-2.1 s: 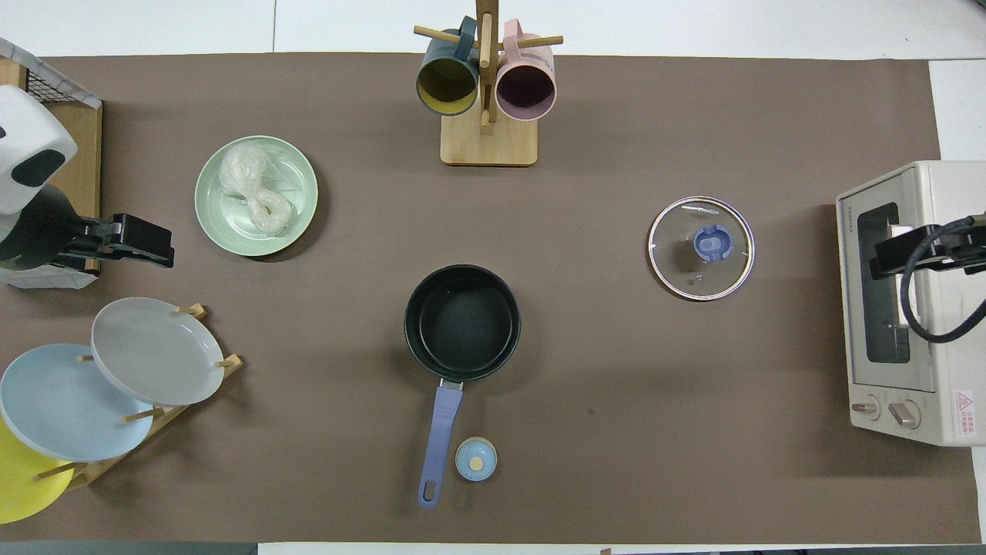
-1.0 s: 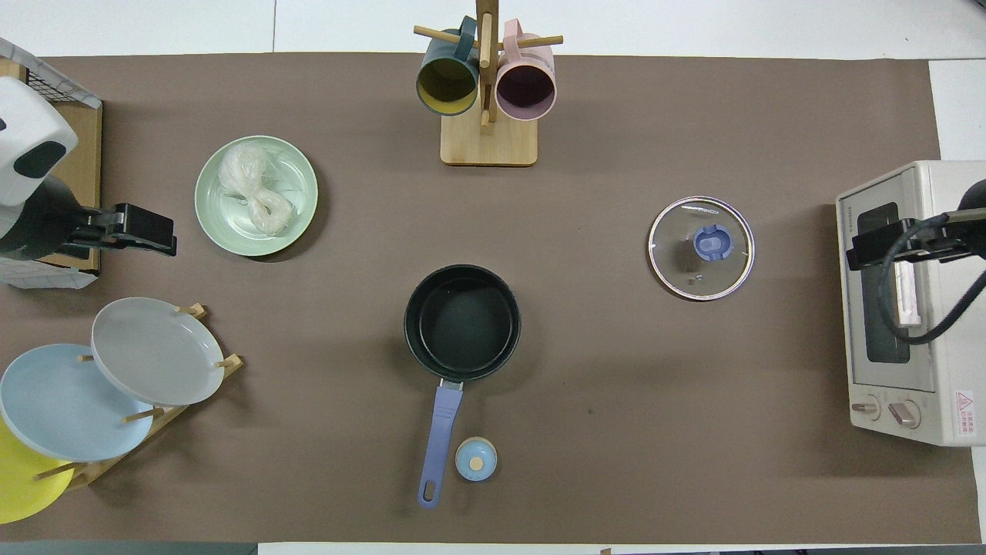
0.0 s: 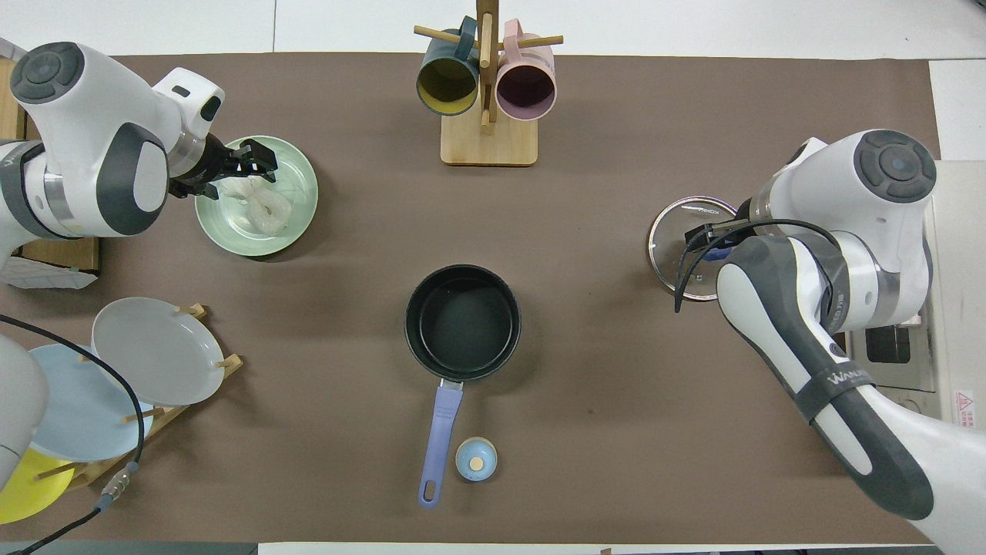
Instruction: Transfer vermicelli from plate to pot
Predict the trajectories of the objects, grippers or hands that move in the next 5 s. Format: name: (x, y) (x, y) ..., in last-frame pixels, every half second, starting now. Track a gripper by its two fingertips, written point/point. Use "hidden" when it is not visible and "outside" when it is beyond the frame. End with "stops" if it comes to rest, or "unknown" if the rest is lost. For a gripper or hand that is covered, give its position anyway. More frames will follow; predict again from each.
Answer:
white vermicelli bundle: (256, 188) (256, 188) (256, 190) (254, 185) (269, 194) (352, 256) (464, 322) (470, 330) (467, 325) stops
glass lid with blue knob: (701, 248) (701, 248) (701, 248) (700, 248) (697, 245) (703, 238) (716, 236) (716, 239) (708, 241) (695, 244) (619, 259)
robot's left gripper: (267, 174)/(214, 191) (266, 177)/(215, 195) (262, 183)/(216, 198) (254, 181)/(238, 186) (249, 172)/(233, 177) (336, 229)/(318, 237) (468, 321)/(452, 326) (464, 316)/(450, 322) (464, 307)/(451, 312) (459, 299)/(401, 316) (271, 257)/(195, 267)
robot's right gripper: (750, 237)/(694, 245) (740, 243)/(686, 251) (733, 246)/(680, 254) (723, 247)/(686, 254) (722, 246)/(686, 253) (729, 232)/(690, 240) (752, 233)/(709, 244) (750, 234)/(706, 245) (740, 235)/(697, 247) (731, 238)/(688, 249) (647, 257)/(601, 263)

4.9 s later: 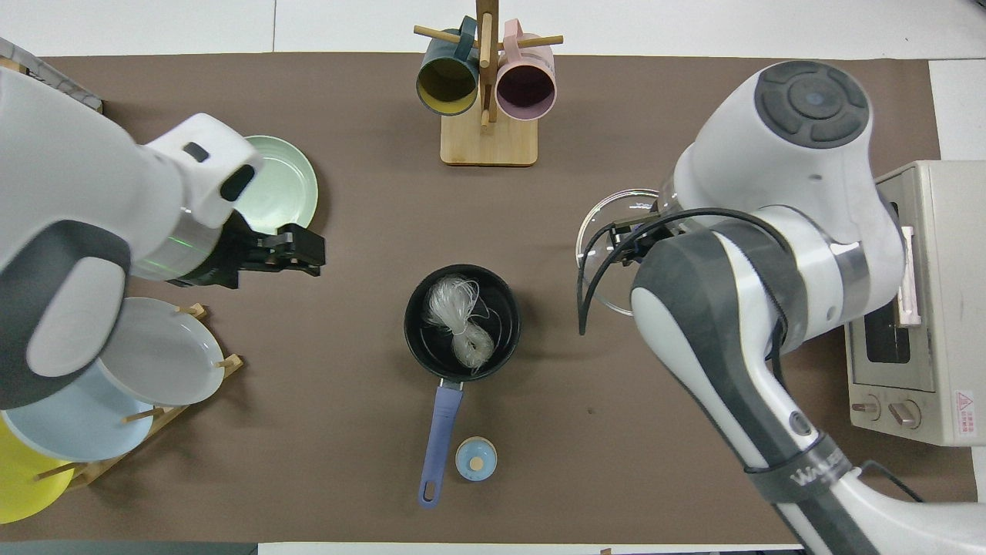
glass lid with blue knob: (641, 253) (547, 277) hidden hidden hidden hidden hidden hidden hidden (461, 321) (461, 321)
robot's left gripper: (311, 263)/(236, 276) (212, 251)/(135, 257) (206, 252)/(126, 256) (194, 251)/(111, 256) (194, 259)/(110, 263) stops
robot's right gripper: (669, 251)/(623, 259) (562, 285)/(516, 289) (478, 322)/(434, 324) (472, 315)/(429, 316) (480, 321)/(437, 323) (482, 322)/(439, 323) (484, 321)/(442, 322) (479, 327)/(437, 326) (480, 327)/(437, 327) (500, 309)/(438, 306) (633, 224)/(565, 214)

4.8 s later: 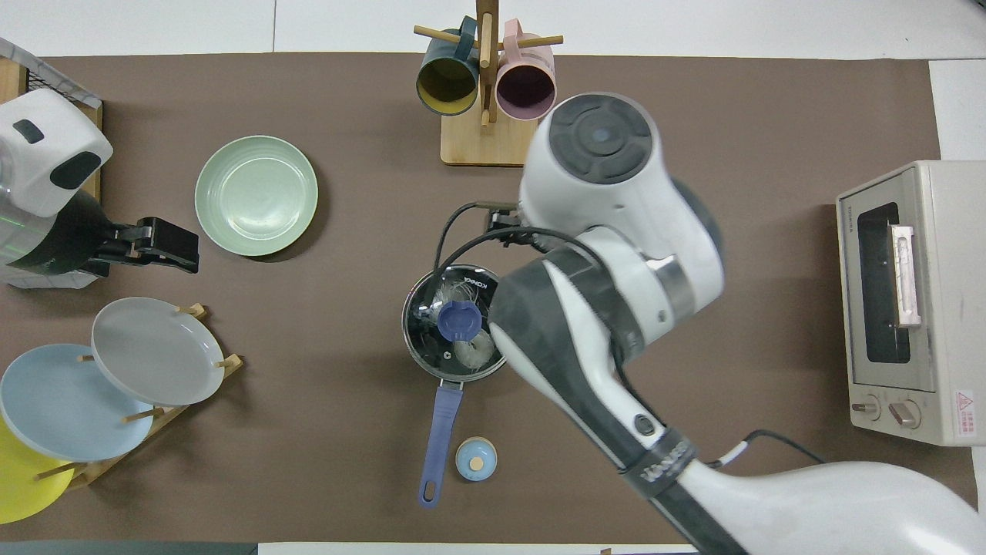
robot's right gripper: (572, 251)/(506, 242) (728, 222)/(651, 209) (866, 234)/(781, 229) (907, 250)/(822, 251) (954, 265)/(868, 263) (945, 255)/(860, 254) (952, 256)/(867, 254) (953, 254)/(867, 252) (951, 253)/(865, 251) (952, 253)/(866, 251) (959, 256)/(872, 254)

